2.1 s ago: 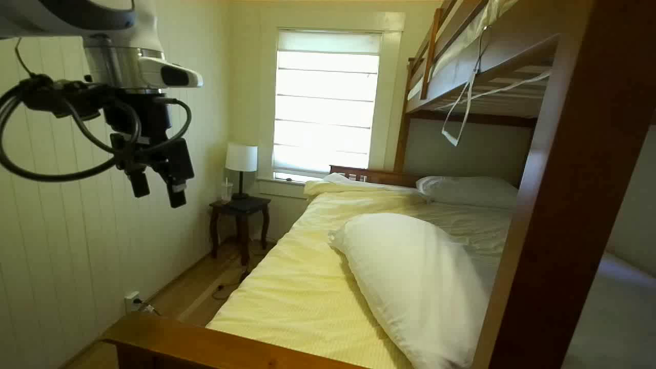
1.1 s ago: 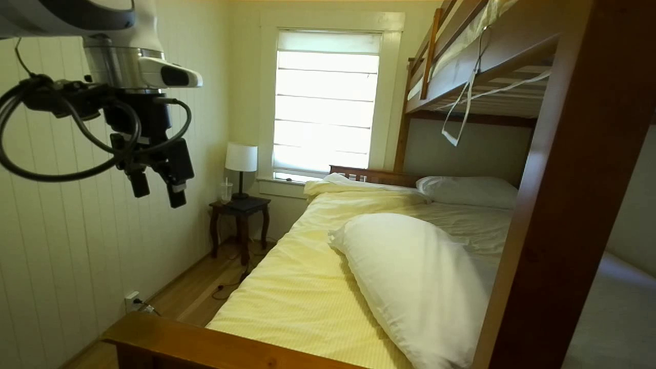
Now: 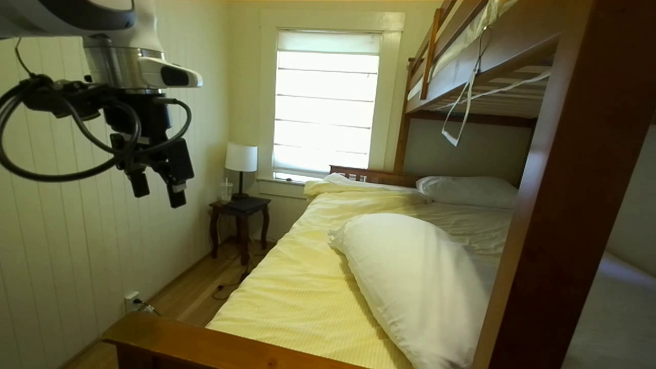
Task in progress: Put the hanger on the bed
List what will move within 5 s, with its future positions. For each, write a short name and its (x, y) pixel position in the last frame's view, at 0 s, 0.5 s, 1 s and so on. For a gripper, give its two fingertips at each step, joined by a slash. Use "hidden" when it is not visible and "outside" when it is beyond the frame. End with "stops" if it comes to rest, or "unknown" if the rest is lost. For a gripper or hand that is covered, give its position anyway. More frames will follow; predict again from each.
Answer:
gripper: (177, 207)/(144, 197) (177, 207)/(144, 197) (233, 181)/(206, 175) (318, 111)/(291, 116) (362, 99)/(337, 110) (377, 82)/(350, 97) (416, 47)/(388, 71) (442, 50)/(417, 73) (466, 70)/(439, 92) (477, 80)/(452, 99) (479, 88)/(459, 102)

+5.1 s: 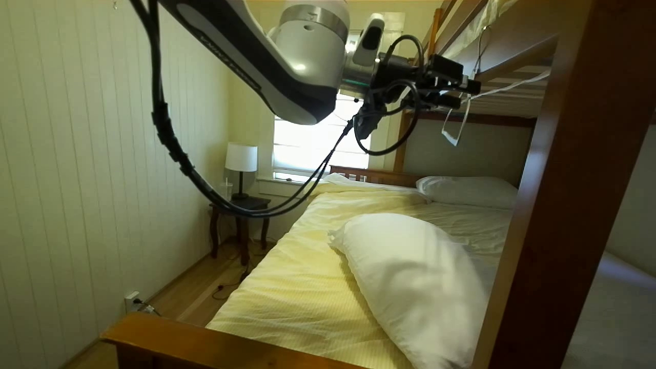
white clothes hanger: (463, 101) (464, 100) (464, 98) (467, 90) (466, 90) (457, 93) (422, 98) (391, 125) (362, 149) (339, 165) (316, 188)
gripper: (478, 89)/(459, 103) (480, 91)/(462, 106) (487, 89)/(471, 104) (486, 93)/(473, 105) (479, 97)/(476, 100) (456, 103)/(455, 105) (411, 139)/(410, 140) (384, 154)/(383, 155) (356, 175)/(354, 175) (329, 189)/(328, 189) (308, 214)/(306, 214)

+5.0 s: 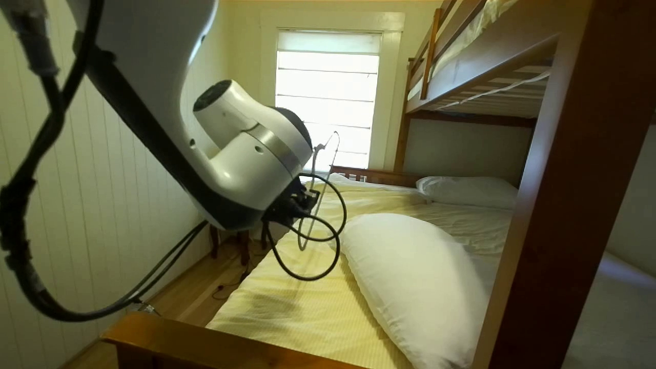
white clothes hanger: (316, 188) (310, 209) (311, 232) (309, 250) (312, 259) (313, 258) (309, 257) (318, 250) (335, 257) (339, 271) (339, 271)
gripper: (308, 214)/(306, 214) (303, 232)/(301, 232) (307, 256)/(305, 256) (292, 291)/(291, 291) (311, 278)/(309, 278) (312, 279)/(310, 279) (307, 283)/(305, 283) (314, 271)/(313, 271) (344, 267)/(342, 266) (352, 277)/(338, 273) (365, 263)/(330, 256)

